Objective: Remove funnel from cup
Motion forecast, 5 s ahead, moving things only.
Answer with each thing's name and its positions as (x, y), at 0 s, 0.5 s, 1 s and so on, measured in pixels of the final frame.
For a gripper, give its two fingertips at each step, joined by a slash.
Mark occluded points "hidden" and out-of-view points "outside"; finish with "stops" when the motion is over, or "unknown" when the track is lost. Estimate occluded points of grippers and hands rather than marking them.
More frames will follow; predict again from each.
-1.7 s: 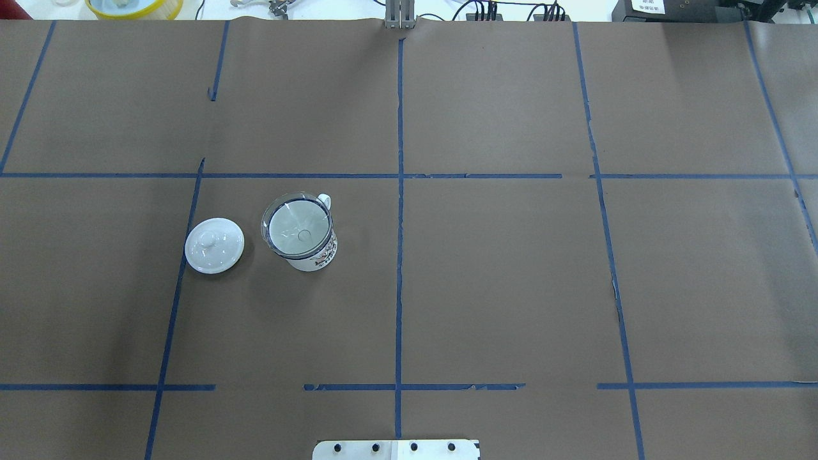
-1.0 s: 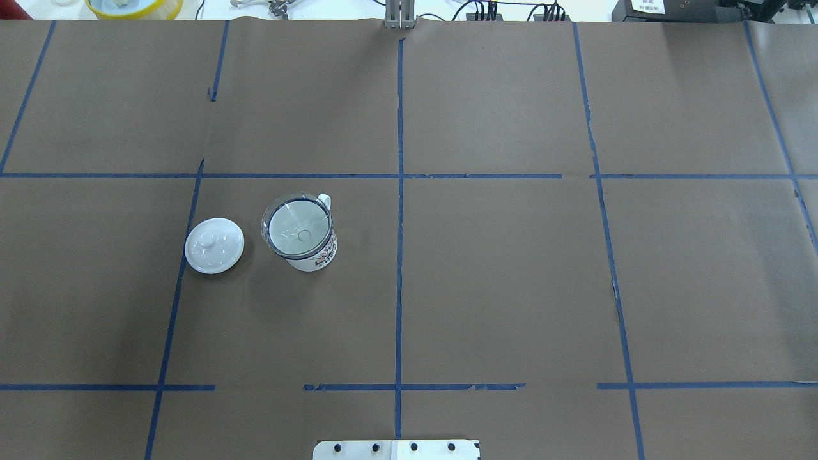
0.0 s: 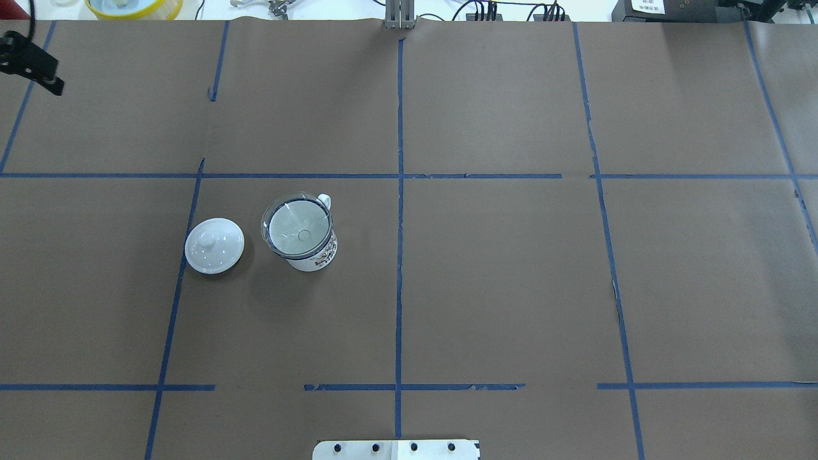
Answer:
clear glass funnel: (297, 226) (297, 226) (297, 226) (297, 226) (296, 225) (296, 223) (299, 218) (298, 213) (279, 190) (245, 129) (229, 67)
robot's left gripper: outside/(56, 91) (115, 111)/(174, 117) (214, 176)/(270, 175) (233, 191)/(286, 190) (251, 209)/(289, 209) (259, 213)/(274, 213) (265, 212)/(268, 212) (270, 211)/(272, 211) (248, 195)/(251, 195) (209, 130)/(212, 130) (199, 61)/(201, 61)

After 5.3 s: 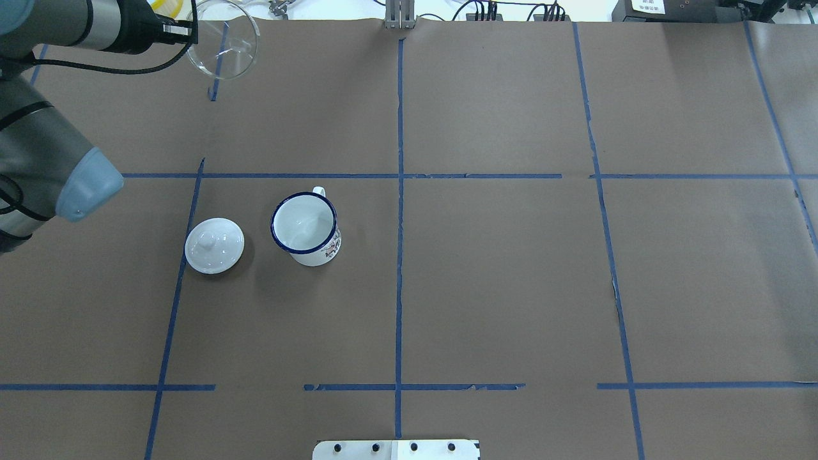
clear glass funnel: (222, 41) (228, 49) (233, 80) (237, 116) (238, 130) (234, 130) (231, 129) (226, 128) (222, 126) stops
robot's left gripper: (191, 36)/(194, 36) (197, 42)/(200, 42) (210, 85)/(212, 85) (210, 118)/(213, 119) (203, 119)/(229, 122) (171, 128)/(213, 135) (157, 166)/(202, 174) (163, 206)/(210, 212) (188, 206)/(237, 211) (188, 210)/(235, 214) (178, 225)/(225, 228)

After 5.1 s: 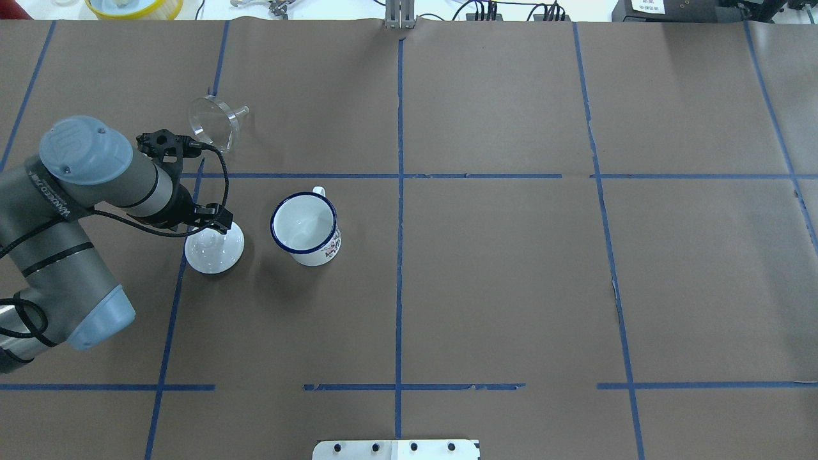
white lid with knob: (215, 245) (215, 245) (215, 245) (215, 245) (214, 245) (212, 245) (207, 236) (201, 226) (227, 199) (263, 194) (292, 209)
robot's left gripper: (178, 225)/(225, 229) (187, 229)/(223, 232) (192, 232)/(221, 234) (193, 232)/(221, 234) (194, 234)/(220, 236) (198, 234)/(218, 236) (201, 234)/(219, 236) (187, 220)/(208, 221) (208, 180)/(230, 181) (251, 178)/(273, 179) (281, 195)/(301, 196)

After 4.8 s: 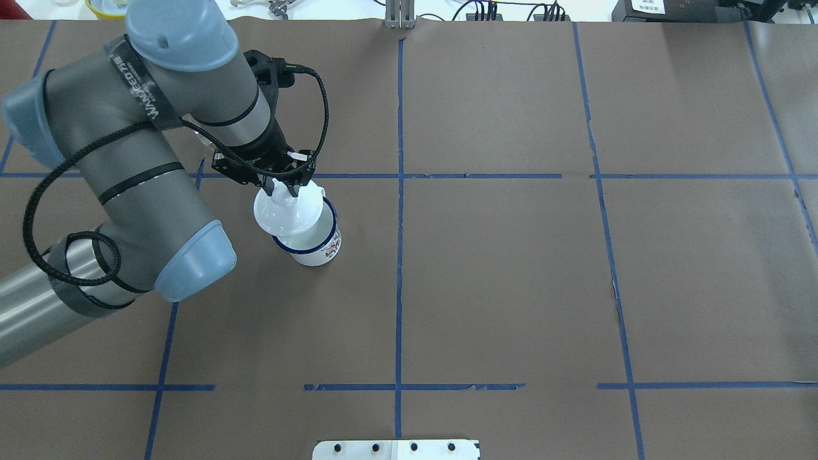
white lid with knob: (289, 206) (299, 215) (303, 223) stops
robot's left gripper: (274, 191)/(295, 192) (286, 199)/(306, 200) (291, 208)/(311, 210) stops

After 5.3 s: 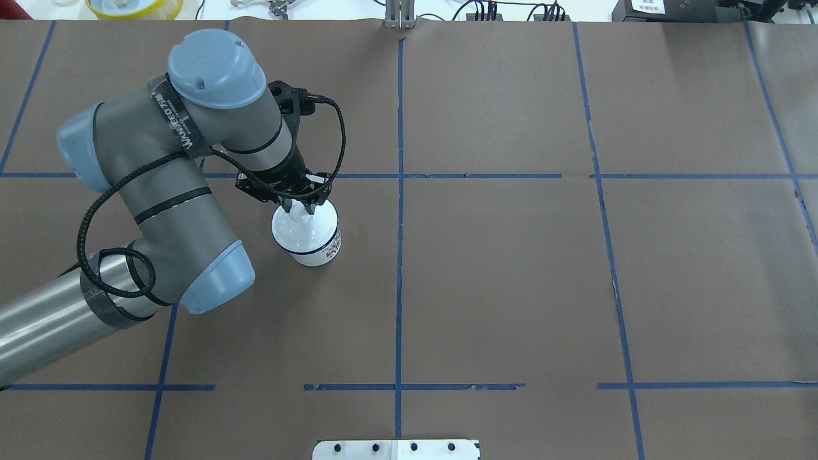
robot's left gripper: (292, 208)/(311, 209) (291, 207)/(311, 208) (291, 206)/(310, 208) (279, 202)/(321, 205) (253, 181)/(306, 184) (181, 124)/(235, 133) (22, 75)/(77, 90) outside outside outside outside

